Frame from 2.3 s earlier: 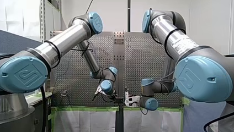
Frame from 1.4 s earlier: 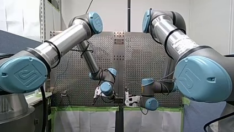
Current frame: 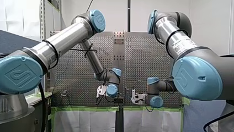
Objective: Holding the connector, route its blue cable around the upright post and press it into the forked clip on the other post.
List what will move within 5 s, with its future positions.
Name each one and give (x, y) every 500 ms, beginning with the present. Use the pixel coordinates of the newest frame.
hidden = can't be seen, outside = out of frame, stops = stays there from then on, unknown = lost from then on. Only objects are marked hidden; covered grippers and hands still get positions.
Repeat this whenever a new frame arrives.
thin blue cable with connector: (99, 99) (101, 98) (102, 97) (102, 95) (103, 94) (103, 94) (104, 93) stops
robot's left gripper: (114, 94) (114, 93) (115, 92) (116, 91) (116, 90) (117, 89) (117, 90) (117, 90) (117, 88) (117, 90) (117, 90)
robot's right gripper: (139, 96) (141, 95) (142, 94) (143, 94) (145, 93) (146, 92) (148, 92) (148, 92) stops

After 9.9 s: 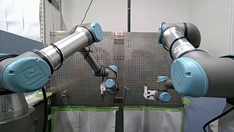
robot's left gripper: (116, 88) (116, 90) (116, 87) (121, 83) (125, 90) (124, 95) (117, 99) (116, 98) (117, 97) (125, 93) (125, 92)

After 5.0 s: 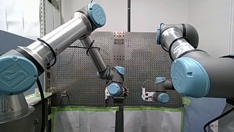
robot's left gripper: (125, 92) (124, 93) (124, 93) (124, 93) (124, 93) (124, 95) (124, 96) (124, 97) (122, 97) (120, 97) (118, 99)
robot's right gripper: (148, 95) (148, 95) (148, 95) (148, 95) (148, 95) (149, 95) (148, 92) (147, 88) (146, 93) (145, 95) (144, 91)

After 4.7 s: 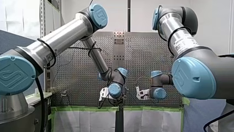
robot's left gripper: (119, 98) (118, 99) (118, 98) (120, 97) (119, 94) (116, 95) (115, 94) (114, 94) (114, 94) (117, 94) (118, 94)
robot's right gripper: (144, 93) (143, 92) (143, 93) (142, 95) (141, 98) (139, 97) (138, 97) (137, 98) (136, 98) (136, 98) (140, 97)

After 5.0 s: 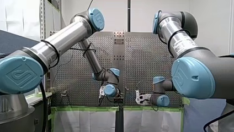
thin blue cable with connector: (102, 98) (103, 98) (104, 97) (105, 97) (106, 97) (106, 96) (106, 95) (107, 93) (107, 92) (109, 92) (109, 91)
robot's left gripper: (118, 94) (118, 96) (119, 95) (119, 95) (119, 96) (118, 96) (119, 93) (120, 90) (119, 89) (118, 88) (117, 88)
robot's right gripper: (140, 97) (143, 96) (147, 94) (149, 93) (150, 93) (149, 92) (150, 92) (152, 92) (154, 91) (157, 90) (159, 87)

